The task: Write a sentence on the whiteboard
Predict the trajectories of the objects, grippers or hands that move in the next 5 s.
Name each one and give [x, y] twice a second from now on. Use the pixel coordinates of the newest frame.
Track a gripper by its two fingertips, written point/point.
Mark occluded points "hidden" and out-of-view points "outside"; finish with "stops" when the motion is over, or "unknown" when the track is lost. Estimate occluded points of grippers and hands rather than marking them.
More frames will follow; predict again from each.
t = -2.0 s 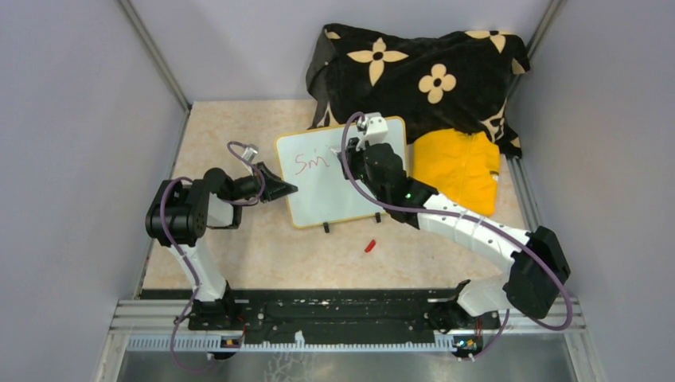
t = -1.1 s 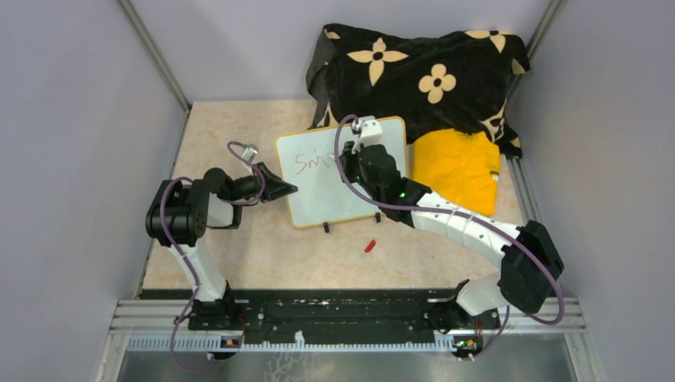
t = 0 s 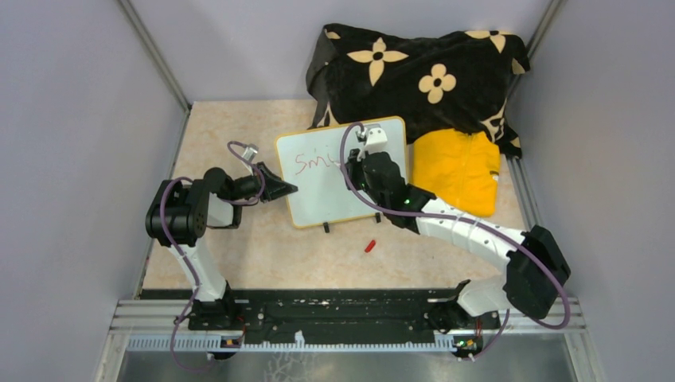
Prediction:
white marker pen: [346, 167] [347, 151] [346, 142] [346, 144] [347, 153] [349, 163] [352, 169] [356, 165] [355, 165] [358, 163] [359, 157]
robot's right gripper: [343, 166]/[346, 165] [347, 148]/[350, 147] [344, 139]/[347, 138] [344, 140]/[347, 139] [345, 147]/[348, 147] [349, 162]/[352, 161] [353, 168]/[356, 168] [356, 163]/[359, 163] [355, 163]/[358, 163] [359, 161]/[361, 160] [361, 153]/[364, 153]

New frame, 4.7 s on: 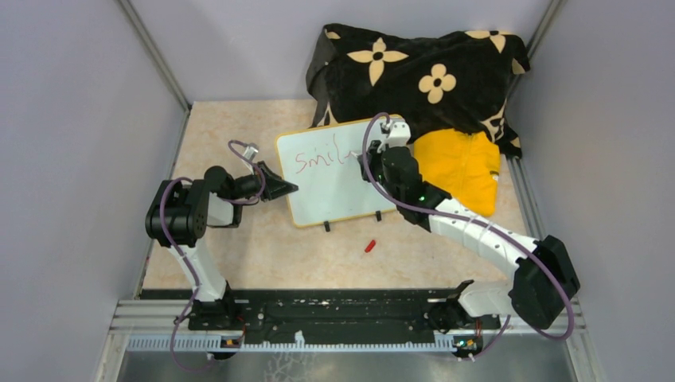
white marker pen: [361, 159] [358, 155] [357, 160] [360, 166] [366, 167] [371, 167] [371, 167] [369, 169] [362, 178] [347, 198] [336, 206]
robot's right gripper: [361, 156]/[364, 156] [359, 151]/[362, 151] [356, 155]/[359, 155] [359, 163]/[362, 163] [367, 163]/[370, 163] [371, 163]/[373, 163] [372, 164]/[375, 163] [371, 165]/[374, 165] [368, 168]/[371, 168] [344, 197]/[347, 195] [334, 203]/[337, 202]

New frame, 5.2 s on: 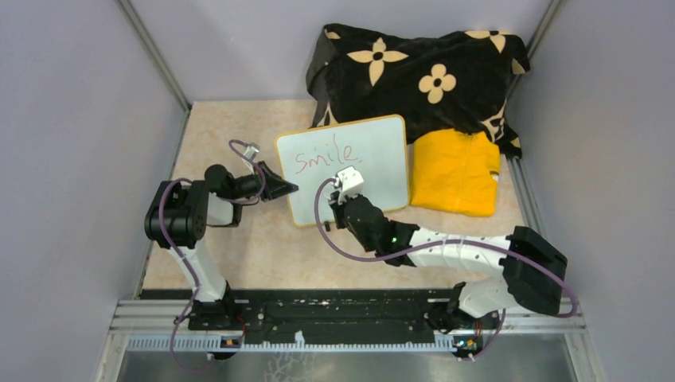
white marker pen: [333, 205] [324, 204] [322, 205] [320, 206] [317, 205] [315, 207] [321, 213] [322, 215] [317, 213] [325, 203] [327, 197]
robot's right gripper: [331, 200]/[333, 199] [319, 199]/[322, 198] [315, 202]/[318, 200] [319, 203]/[322, 202] [316, 202]/[319, 201] [315, 205]/[317, 204] [324, 214]/[327, 212] [323, 216]/[325, 215] [316, 217]/[318, 215] [323, 201]/[325, 199] [324, 196]/[327, 195]

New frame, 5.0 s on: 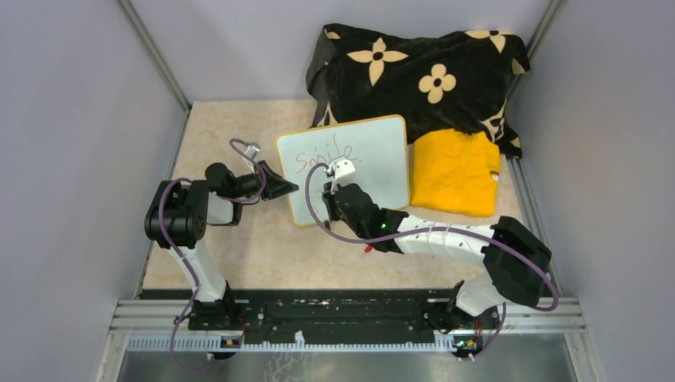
white marker pen: [327, 196] [329, 196] [334, 213] [334, 211] [331, 208] [328, 206] [334, 206] [341, 201] [343, 203] [340, 204] [338, 206]
robot's right gripper: [325, 196]/[327, 195] [327, 197]/[330, 196] [333, 212]/[336, 211] [333, 209]/[336, 207] [324, 204]/[327, 202] [326, 203]/[329, 202] [333, 203]/[336, 202] [339, 198]/[342, 197] [341, 200]/[344, 199] [339, 201]/[342, 200] [336, 204]/[339, 203]

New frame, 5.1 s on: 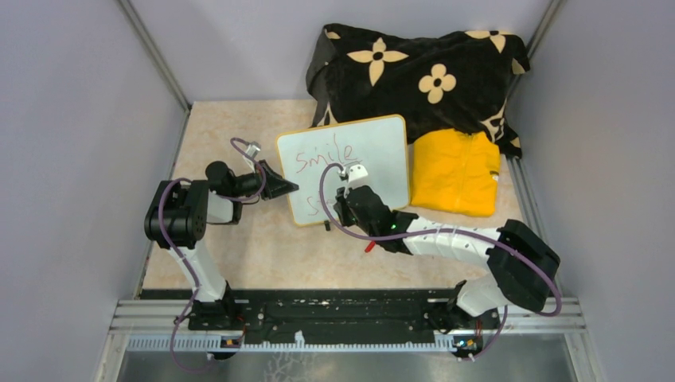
white marker pen: [337, 207] [342, 210] [342, 203] [341, 202] [343, 207] [345, 202] [346, 198] [348, 201] [354, 201] stops
robot's right gripper: [336, 205]/[339, 204] [341, 208]/[343, 207] [340, 201]/[343, 200] [340, 199]/[343, 198] [343, 206]/[346, 205] [344, 200]/[346, 199] [345, 196]/[348, 195] [346, 197]/[349, 196] [351, 203]/[354, 202] [351, 191]/[354, 191] [352, 193]/[355, 192]

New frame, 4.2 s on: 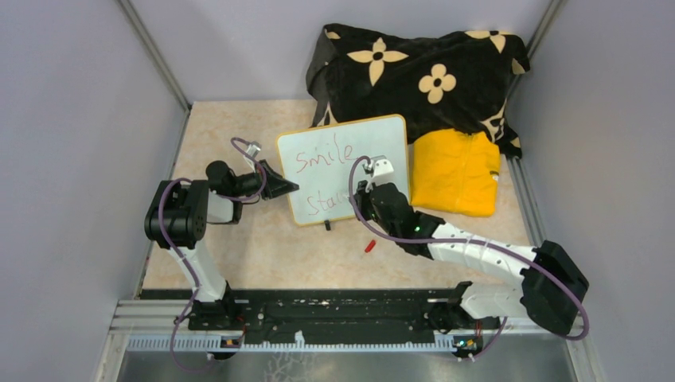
white marker pen: [358, 197] [356, 200] [355, 204] [354, 207] [346, 214] [364, 198] [362, 199] [356, 197] [354, 192] stops
robot's right gripper: [352, 197]/[354, 196] [352, 192]/[355, 191] [351, 195]/[354, 194] [352, 206]/[354, 206] [343, 217]/[345, 216] [357, 199]/[359, 198] [359, 196]/[362, 195] [354, 192]/[357, 191] [355, 186]/[359, 185] stops

